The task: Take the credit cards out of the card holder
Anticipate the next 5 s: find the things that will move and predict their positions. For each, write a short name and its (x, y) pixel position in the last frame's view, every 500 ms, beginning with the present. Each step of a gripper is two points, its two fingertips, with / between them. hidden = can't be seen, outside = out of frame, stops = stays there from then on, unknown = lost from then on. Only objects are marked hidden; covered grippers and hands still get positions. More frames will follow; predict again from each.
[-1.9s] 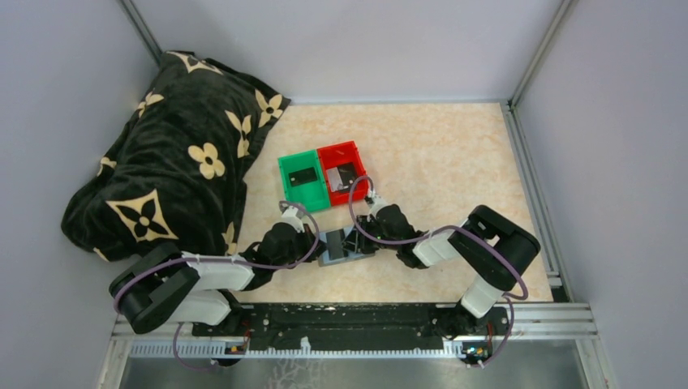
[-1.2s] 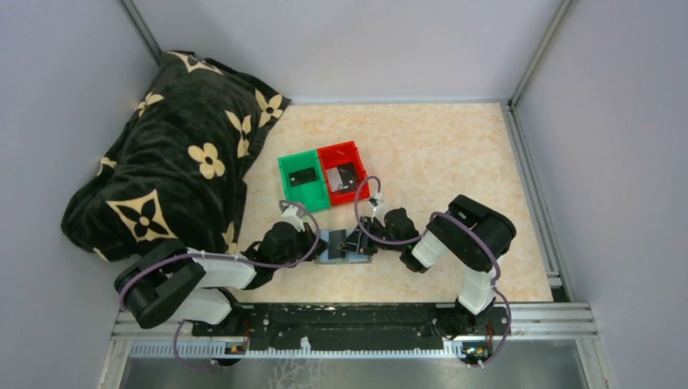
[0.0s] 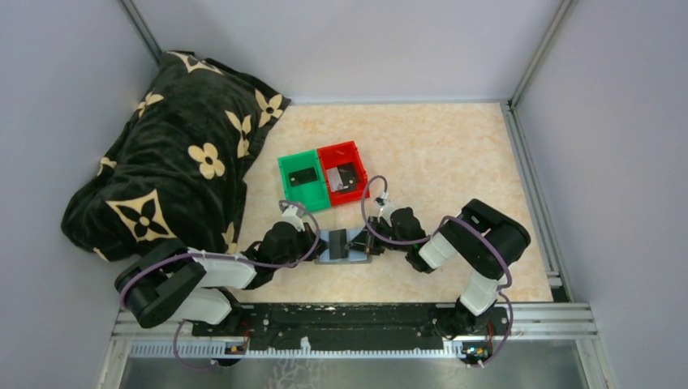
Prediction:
black credit card: (338, 244) (352, 231) (358, 223) (350, 229) (344, 233) (345, 236) (346, 215) (348, 171) (348, 166) (346, 172) (345, 177)
robot's left gripper: (328, 244)/(328, 244) (323, 245)/(326, 245) (325, 239)/(331, 240) (337, 239)/(341, 242) (334, 237)/(339, 241) (340, 236)/(340, 236) (343, 216)/(343, 216) (343, 168)/(343, 168) (341, 155)/(341, 155) (345, 160)/(348, 158) (336, 157)/(342, 154)
robot's right gripper: (346, 246)/(346, 246) (359, 235)/(359, 235) (364, 226)/(364, 226) (357, 233)/(357, 233) (353, 235)/(353, 235) (349, 243)/(349, 243) (352, 235)/(356, 234) (364, 228)/(368, 228) (373, 227)/(377, 228) stops

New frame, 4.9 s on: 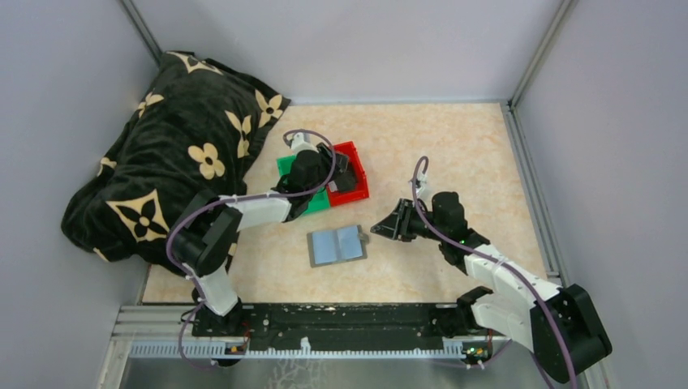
robot's left gripper: (338, 161)/(346, 156) (335, 199)/(335, 199) (318, 240)/(318, 240) (319, 243)/(319, 243) (320, 242)/(320, 242) (320, 242)/(320, 242) (319, 244)/(319, 244) (326, 240)/(326, 240) (312, 245)/(318, 244) (319, 250)/(324, 249) (314, 248)/(320, 247)
robot's right gripper: (372, 228)/(376, 228) (369, 231)/(369, 231) (357, 246)/(361, 247) (355, 248)/(355, 248) (340, 246)/(344, 246) (330, 251)/(333, 250) (338, 246)/(341, 245) (347, 238)/(350, 237) (347, 248)/(350, 247) stops

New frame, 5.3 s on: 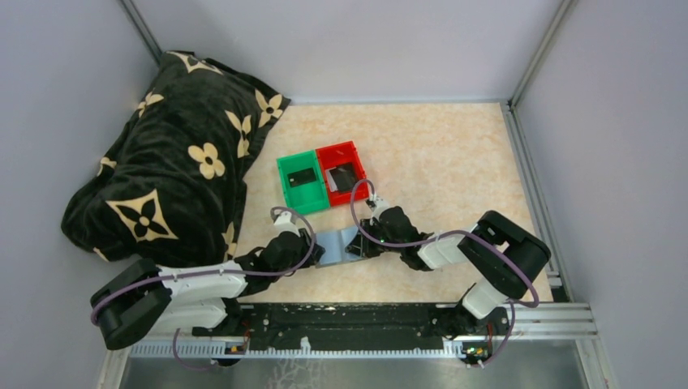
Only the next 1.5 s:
robot's left gripper: (317, 251)/(323, 250) (329, 245)/(335, 244) (342, 240)/(347, 240) (308, 229)/(332, 225)
robot's right gripper: (346, 249)/(348, 248) (346, 249)/(348, 249) (349, 251)/(350, 251) (358, 238)/(376, 234)

